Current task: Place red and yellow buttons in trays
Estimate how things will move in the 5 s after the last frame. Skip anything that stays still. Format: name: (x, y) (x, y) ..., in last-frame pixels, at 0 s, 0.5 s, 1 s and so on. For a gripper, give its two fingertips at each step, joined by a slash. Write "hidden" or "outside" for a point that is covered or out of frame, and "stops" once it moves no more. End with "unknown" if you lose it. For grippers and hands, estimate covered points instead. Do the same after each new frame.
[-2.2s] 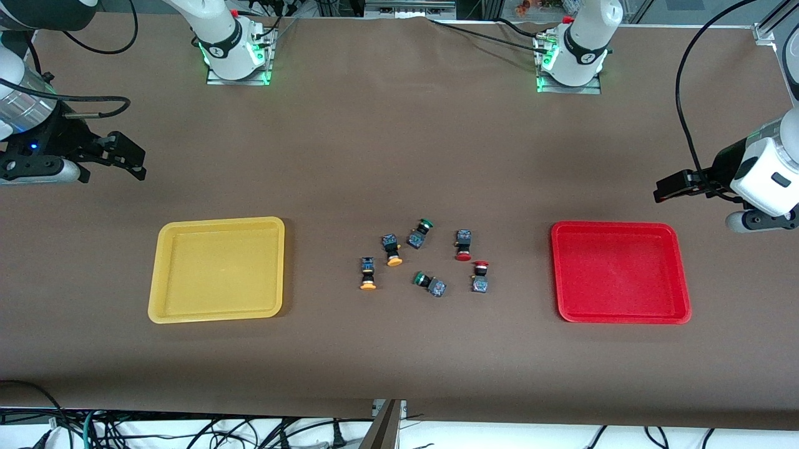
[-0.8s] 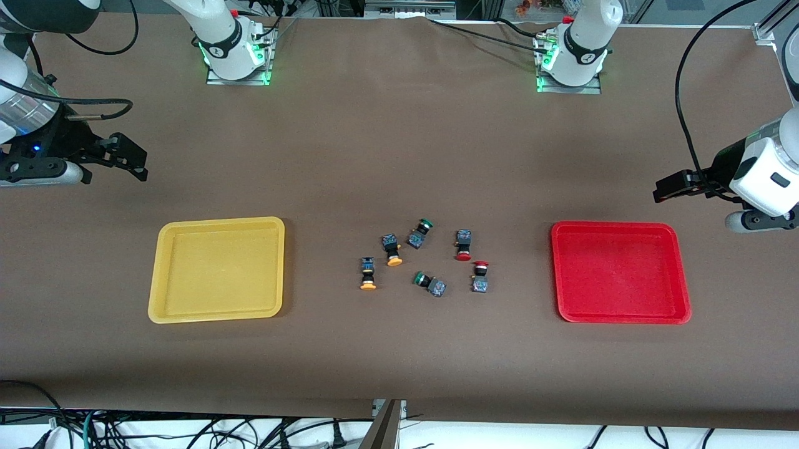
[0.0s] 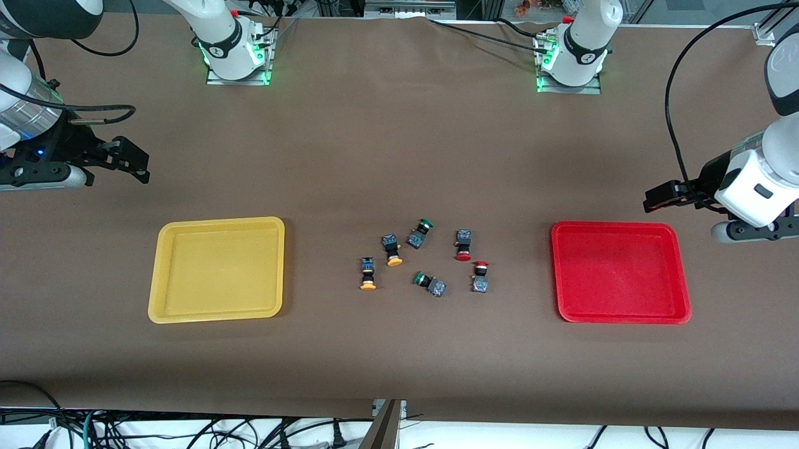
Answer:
red push button: (479, 277) (479, 277) (479, 277) (479, 277) hidden hidden hidden (588, 295) (646, 276) (646, 263) (642, 259)
robot's left gripper: (646, 207)/(692, 203) (586, 237)/(629, 236) (524, 272)/(561, 269) (471, 278)/(504, 274) (464, 276)/(496, 273) (471, 280)/(486, 278) (491, 295)/(506, 295) (580, 295)/(595, 297) (644, 274)/(659, 276) (638, 263)/(651, 264) (628, 262)/(653, 264)
robot's right gripper: (95, 182)/(145, 180) (94, 183)/(145, 181) (104, 188)/(154, 185) (124, 204)/(174, 199) (137, 208)/(185, 203) (160, 214)/(205, 208) (171, 210)/(215, 203) (176, 211)/(219, 205) (182, 218)/(224, 210) (254, 251)/(290, 240) (321, 275)/(355, 270)

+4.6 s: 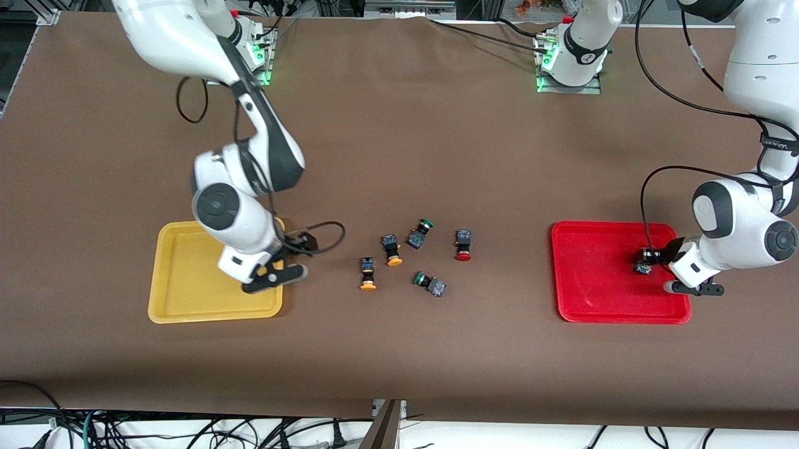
red push button: (463, 244) (463, 244) (463, 244) (463, 244) hidden hidden hidden hidden (591, 265) stops
yellow push button: (367, 273) (367, 273) (367, 273) (367, 273) (304, 271) (238, 269) (228, 258) hidden hidden (228, 258) (228, 258)
robot's left gripper: (635, 260)/(647, 261) (614, 266)/(644, 269) (516, 266)/(548, 266) (466, 246)/(498, 251) (450, 240)/(481, 245) (462, 248)/(476, 250) (553, 270)/(568, 272) (587, 268)/(600, 272) (581, 263)/(598, 269) (592, 268)/(627, 281) (616, 251)/(658, 258)
robot's right gripper: (273, 264)/(308, 254) (336, 276)/(369, 271) (355, 267)/(387, 263) (360, 271)/(375, 270) (334, 274)/(346, 273) (221, 273)/(234, 270) (215, 258)/(236, 254) (218, 259)/(253, 254) (284, 251)/(320, 246) (353, 248)/(386, 245) (364, 246)/(396, 247)

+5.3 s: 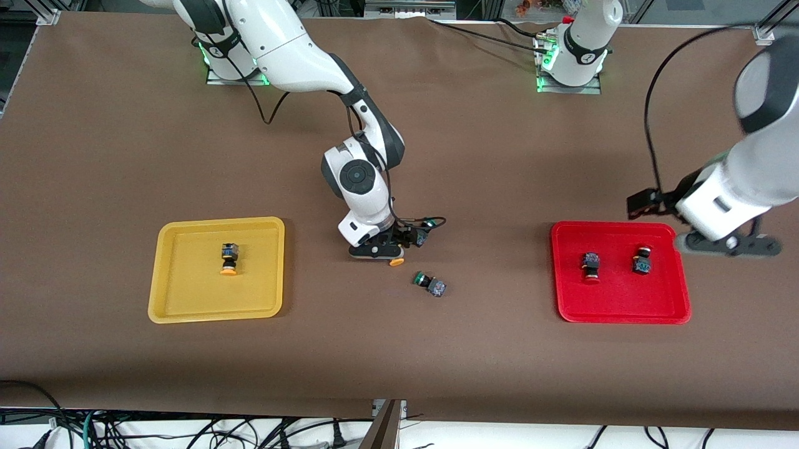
yellow push button: (392, 249) (375, 258) (335, 265) (264, 269) (249, 268) stops
robot's left gripper: (630, 216)/(679, 219) (663, 172)/(716, 170) (660, 171)/(709, 166) (658, 173)/(707, 169) stops
robot's right gripper: (376, 243)/(407, 244) (379, 249)/(398, 250) (316, 266)/(336, 264) (246, 265)/(262, 264) (234, 265)/(254, 267) (231, 269)/(263, 270) (210, 275)/(243, 277) (163, 234)/(207, 232) (119, 185)/(165, 179) (103, 180)/(151, 175) (99, 174)/(148, 168)

